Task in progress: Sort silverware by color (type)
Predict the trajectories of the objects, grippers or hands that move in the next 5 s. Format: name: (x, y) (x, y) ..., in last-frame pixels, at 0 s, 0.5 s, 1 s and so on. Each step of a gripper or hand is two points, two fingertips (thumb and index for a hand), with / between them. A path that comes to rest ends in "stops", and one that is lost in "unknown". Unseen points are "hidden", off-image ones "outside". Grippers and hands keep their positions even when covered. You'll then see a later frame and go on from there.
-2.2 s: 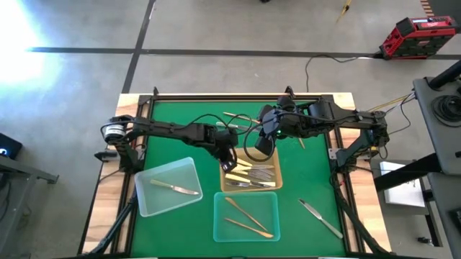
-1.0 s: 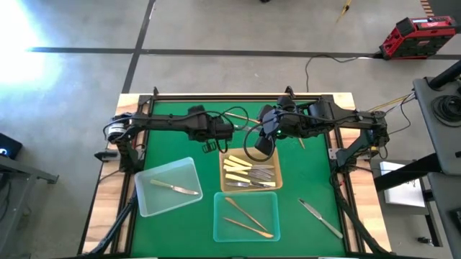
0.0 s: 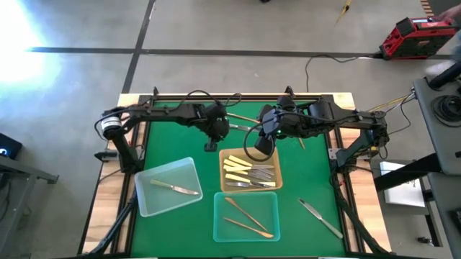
green-handled knife: (237, 127) (237, 127) (237, 127) (237, 127) (237, 127) (237, 127) (237, 127) (237, 123) (235, 122) (210, 133) (186, 155)
red portable power station: (418, 38) (418, 38) (414, 46) (403, 66) (391, 86) (385, 97) stops
hand on the left: outside outside outside outside outside outside (348, 60)/(341, 63) (318, 71)/(313, 70) (361, 68)/(356, 69) outside outside
hand on the right: (433, 19)/(437, 22) (426, 24)/(430, 29) (420, 31)/(424, 36) (406, 52)/(411, 56) (393, 72)/(399, 76) (391, 82)/(396, 86) (405, 77)/(409, 82) (405, 76)/(409, 82) (408, 81)/(412, 86) (415, 81)/(419, 86) (411, 78)/(414, 83)
robot's left gripper: (224, 135)/(223, 139) (228, 120)/(228, 124) (225, 125)/(225, 128) (225, 126)/(224, 129) (221, 125)/(220, 130) (217, 123)/(217, 127) (213, 124)/(213, 129) (216, 127)/(216, 128) (215, 126)/(215, 126) (191, 138)/(191, 138) (162, 171)/(162, 171)

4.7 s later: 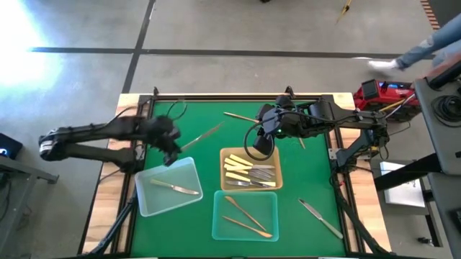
green-handled knife: (200, 137) (181, 164) (169, 186) (169, 190) (170, 194) stops
hand on the right: (418, 81)/(421, 86) (410, 78)/(413, 83) (406, 78)/(411, 83) (402, 79)/(406, 85) (398, 79)/(401, 86) stops
robot's left gripper: (182, 150)/(182, 150) (154, 183)/(154, 183) (148, 190)/(149, 193) (150, 191)/(153, 195) (166, 175)/(170, 180) (194, 171)/(197, 176) (225, 152)/(226, 158) (230, 132)/(231, 138) (234, 132)/(235, 138) (236, 132)/(236, 138) (236, 115)/(236, 120)
robot's right gripper: (254, 128)/(259, 119) (254, 128)/(259, 119) (254, 128)/(259, 119) (254, 128)/(259, 119) (254, 128)/(259, 119) (254, 128)/(259, 119) (254, 128)/(259, 118) (253, 127)/(258, 118) (251, 126)/(255, 116) (241, 125)/(246, 116) (259, 105)/(265, 97)

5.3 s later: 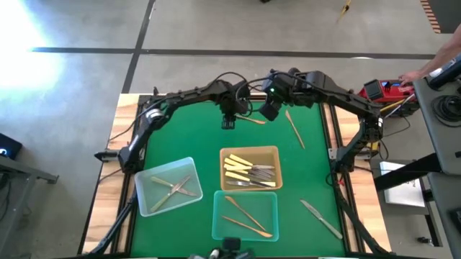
wooden knife: (245, 118) (245, 118) (245, 118) (245, 118) (245, 118) (243, 117) (242, 116) (240, 115) (235, 116) stops
hand on the right: (398, 78)/(401, 86) (398, 78)/(401, 86) (401, 81)/(402, 88) (405, 83)/(403, 90) (408, 86)/(405, 93) (409, 81)/(409, 87) (411, 77)/(414, 80) (412, 73)/(418, 76) outside outside outside
robot's left gripper: (233, 114)/(233, 118) (231, 106)/(231, 111) (231, 111)/(231, 115) (234, 112)/(234, 117) (235, 112)/(236, 116) (233, 114)/(234, 118) (234, 115)/(234, 115) (230, 117)/(230, 117) (224, 120)/(224, 120) stops
robot's right gripper: (269, 98)/(275, 91) (275, 94)/(281, 86) (275, 91)/(281, 84) (275, 91)/(281, 84) (275, 91)/(281, 84) (276, 92)/(281, 84) (277, 92)/(282, 84) (278, 93)/(284, 85) (281, 94)/(286, 85) (285, 92)/(292, 84) (272, 103)/(277, 96)

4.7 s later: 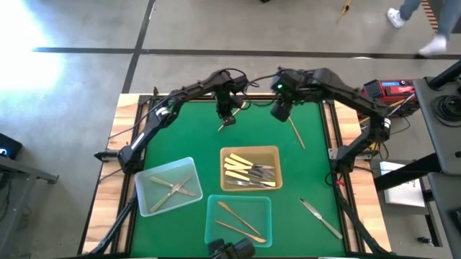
robot's left gripper: (224, 120)/(224, 120) (220, 112)/(220, 112) (201, 108)/(201, 108) (194, 111)/(194, 111) (191, 107)/(191, 107) (190, 106)/(190, 106) (190, 104)/(190, 104) (190, 104)/(190, 104) (190, 104)/(190, 104) (190, 104)/(190, 104) (194, 105)/(194, 105)
robot's right gripper: (281, 101)/(286, 94) (264, 107)/(268, 101) (254, 114)/(255, 106) (247, 111)/(248, 105) (237, 106)/(238, 104) (236, 109)/(236, 109) (235, 111)/(235, 111) (233, 115)/(233, 115) (226, 122)/(226, 122) (217, 128)/(217, 128) (227, 108)/(227, 108)

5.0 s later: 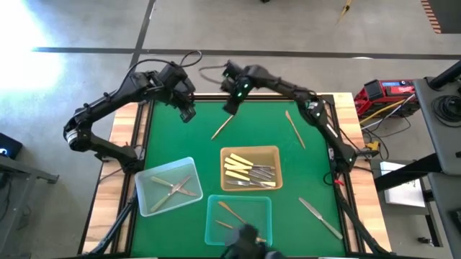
wooden knife: (225, 123) (225, 123) (225, 123) (225, 123) (225, 123) (228, 121) (231, 119) (234, 124) (238, 155) (243, 187) (241, 206)
robot's left gripper: (194, 105)/(194, 105) (210, 118)/(210, 118) (220, 124)/(222, 126) (217, 126)/(220, 131) (218, 129)/(222, 133) (216, 135)/(218, 137) (220, 131)/(220, 131) (225, 128)/(226, 128) (226, 159)/(226, 159) (226, 198)/(226, 198) (227, 209)/(227, 209)
robot's right gripper: (227, 108)/(227, 108) (251, 88)/(251, 88) (268, 96)/(268, 96) (279, 106)/(279, 106) (279, 108)/(279, 108) (279, 109)/(279, 109) (279, 108)/(279, 108) (288, 100)/(288, 100) (295, 97)/(295, 97) (293, 98)/(293, 98) (287, 100)/(287, 100)

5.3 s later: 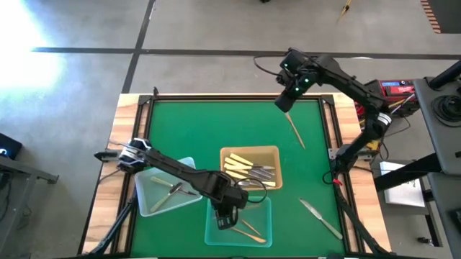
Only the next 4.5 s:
robot's left gripper: (225, 211)/(226, 214) (220, 196)/(222, 203) (214, 157)/(217, 163) (198, 134)/(203, 139) (180, 124)/(185, 128) (178, 120)/(181, 125) (172, 122)/(176, 126) (169, 121)/(172, 125) stops
robot's right gripper: (283, 102)/(283, 102) (272, 106)/(272, 106) (267, 101)/(267, 101) (282, 113)/(282, 113) (286, 125)/(286, 125) (292, 141)/(292, 141) (301, 141)/(304, 140) (298, 143)/(305, 140) (295, 141)/(301, 138) (297, 146)/(299, 145)

